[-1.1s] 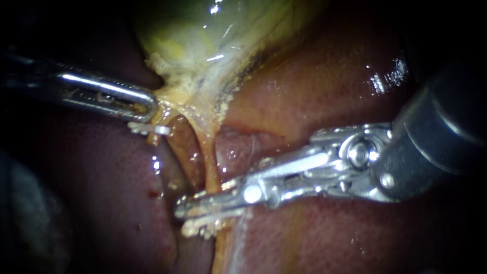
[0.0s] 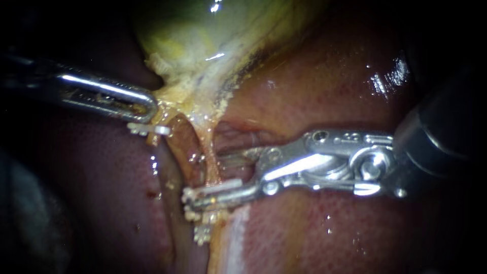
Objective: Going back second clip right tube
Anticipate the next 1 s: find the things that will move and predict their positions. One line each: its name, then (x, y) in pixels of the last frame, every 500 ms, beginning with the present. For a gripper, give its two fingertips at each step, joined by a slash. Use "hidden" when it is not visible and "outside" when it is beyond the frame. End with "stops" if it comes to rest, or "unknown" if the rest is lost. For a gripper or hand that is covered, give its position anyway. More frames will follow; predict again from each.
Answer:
right gripper: (200, 160)/(189, 207) (247, 142)/(239, 194) (282, 134)/(280, 190)

